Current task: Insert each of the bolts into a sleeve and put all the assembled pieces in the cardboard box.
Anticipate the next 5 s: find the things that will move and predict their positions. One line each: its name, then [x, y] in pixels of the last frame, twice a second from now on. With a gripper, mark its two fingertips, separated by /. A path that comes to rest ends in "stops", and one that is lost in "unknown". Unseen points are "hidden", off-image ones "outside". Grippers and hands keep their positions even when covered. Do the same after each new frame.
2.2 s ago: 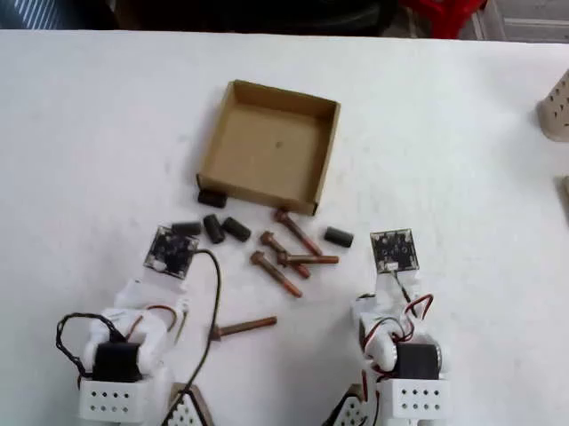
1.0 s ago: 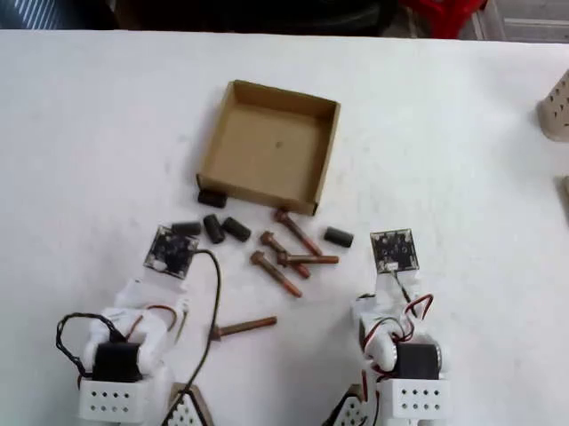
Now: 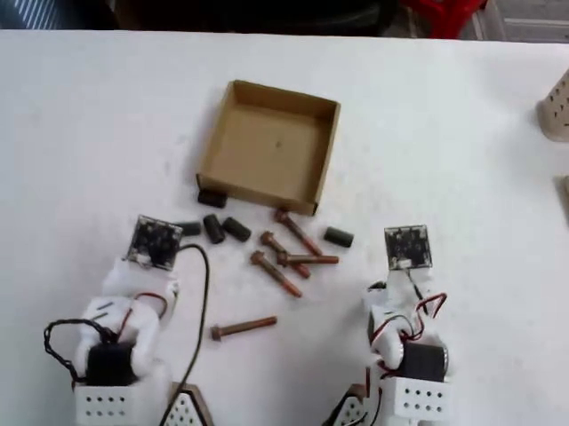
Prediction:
left gripper: [149, 317]/[158, 319] [148, 278]/[158, 278] [148, 259]/[169, 257] [147, 256]/[176, 252] [147, 255]/[176, 250] [156, 252]/[186, 249] [179, 246]/[213, 247] [188, 259]/[214, 277] [208, 288]/[222, 315] [226, 313]/[230, 345] [226, 315]/[232, 345]
right gripper: [388, 311]/[397, 311] [386, 314]/[395, 311] [373, 295]/[384, 288] [349, 264]/[359, 247] [333, 248]/[342, 222] [333, 249]/[347, 224] [334, 247]/[353, 226] [335, 247]/[354, 227] [337, 244]/[353, 229] stops

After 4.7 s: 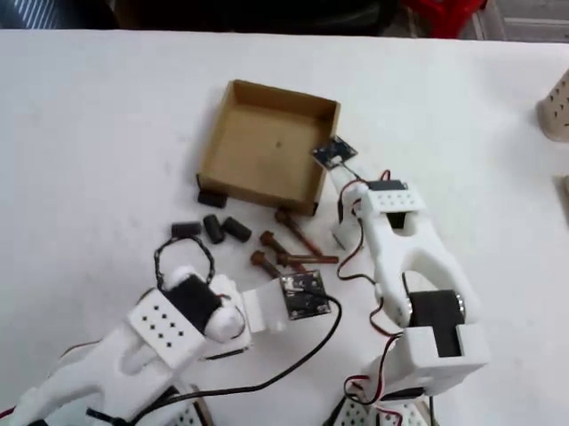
rusty bolt: hidden hidden [248, 304] [255, 286] [257, 281] [257, 281] [257, 281] [253, 279] [250, 282] [241, 289] [233, 289]
left gripper: [221, 311]/[229, 343] [229, 317]/[235, 345] [225, 300]/[238, 327] [225, 270]/[245, 284] [216, 249]/[248, 252] [227, 265]/[265, 266] [239, 271]/[278, 272] [234, 268]/[270, 270] [232, 271]/[261, 274] stops

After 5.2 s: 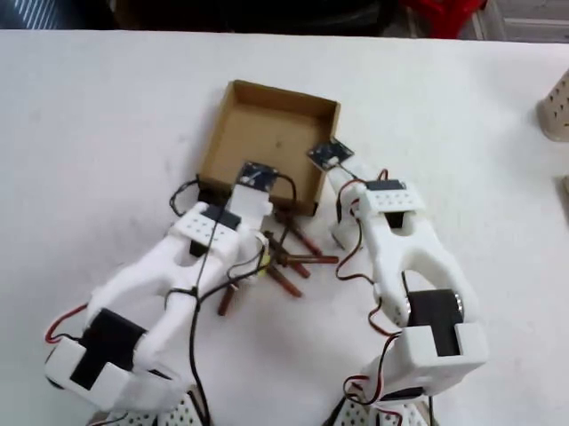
rusty bolt: [232, 288] [232, 288] [232, 288] [229, 279] [224, 264] [218, 250] [212, 237] [207, 229] [201, 225] [198, 214] [193, 169]
black sleeve: hidden hidden hidden hidden hidden hidden hidden [284, 189] [274, 196] [270, 201] [264, 212]
left gripper: [234, 270]/[264, 277] [229, 269]/[266, 280] [229, 272]/[256, 280] [229, 263]/[246, 268] [223, 247]/[234, 250] [217, 233]/[227, 235] [210, 221]/[221, 223] [205, 213]/[215, 214] [198, 208]/[209, 209] [195, 197]/[206, 199] [186, 155]/[199, 154]
right gripper: [339, 241]/[351, 230] [339, 241]/[351, 230] [339, 241]/[351, 230] [339, 242]/[351, 230] [332, 236]/[345, 226] [314, 221]/[329, 213] [292, 203]/[309, 197] [274, 191]/[293, 187] [264, 198]/[283, 193] [260, 203]/[279, 198] [253, 212]/[273, 206]

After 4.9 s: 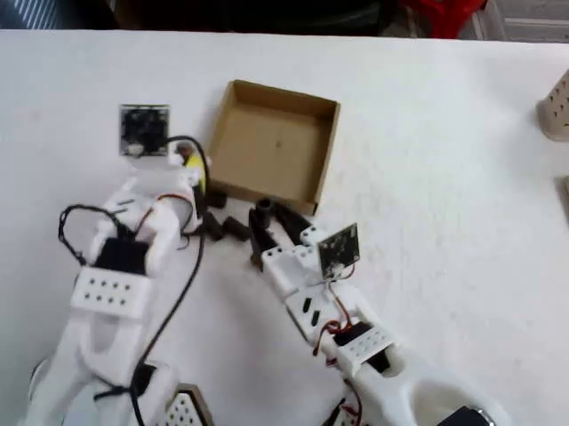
rusty bolt: [188, 172] [212, 157] [259, 178] [262, 175] [270, 169] [268, 173] [265, 188] [264, 216] [263, 221] [262, 223] [266, 224]
black sleeve: [264, 211] [264, 213] hidden hidden hidden hidden hidden hidden [262, 222] stops
left gripper: [180, 156]/[193, 155] [206, 152]/[223, 151] [252, 175]/[269, 178] [256, 171]/[274, 175] [264, 165]/[281, 169] [262, 168]/[278, 172] [258, 182]/[274, 186] [258, 204]/[273, 209] [250, 205]/[291, 226] [221, 194]/[289, 220] [155, 167]/[193, 166]
right gripper: [253, 211]/[273, 206] [253, 213]/[273, 208] [253, 214]/[273, 209] [253, 214]/[273, 209] [253, 214]/[273, 209] [253, 214]/[273, 209] [253, 216]/[272, 210] [253, 224]/[272, 217] stops

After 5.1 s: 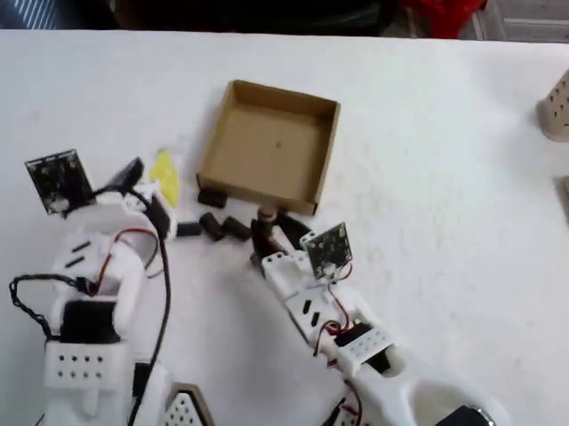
rusty bolt: [268, 225] [280, 238] [314, 207] hidden hidden hidden hidden hidden [301, 158] stops
black sleeve: [267, 225] [279, 234] [313, 200] hidden hidden hidden hidden hidden [299, 154] stops
left gripper: [139, 161]/[164, 151] [120, 230]/[144, 222] [133, 270]/[146, 268] stops
right gripper: [256, 223]/[276, 217] [270, 233]/[289, 227] [304, 201]/[322, 194] [324, 176]/[340, 168] [295, 151]/[311, 142] [280, 151]/[298, 138] [268, 156]/[290, 139] [253, 175]/[276, 154] [228, 237]/[246, 213] [222, 246]/[238, 222] [226, 239]/[240, 221]

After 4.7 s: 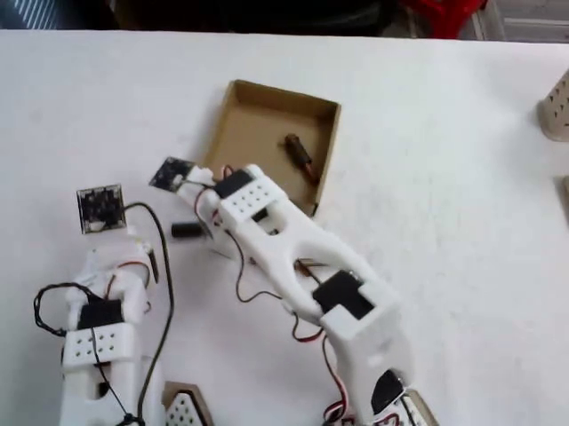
rusty bolt: [276, 273] [276, 273] [276, 273] [276, 273] [276, 273] [276, 273] hidden hidden [260, 286] [251, 278] [235, 263]
left gripper: [133, 268]/[146, 266] [133, 268]/[146, 266] [133, 268]/[146, 266] [162, 274]/[181, 274] [190, 279]/[217, 281] [218, 285]/[253, 289] [248, 292]/[293, 295] [250, 284]/[281, 286] [252, 276]/[270, 277] [244, 266]/[257, 266] [230, 252]/[241, 252]
right gripper: [222, 243]/[239, 220] [229, 236]/[240, 221] [232, 233]/[242, 221] [273, 241]/[284, 230] [314, 248]/[327, 239] [347, 254]/[362, 246] [351, 253]/[365, 245] [351, 253]/[365, 245] [351, 253]/[365, 245] [350, 253]/[364, 245] [343, 251]/[358, 243]

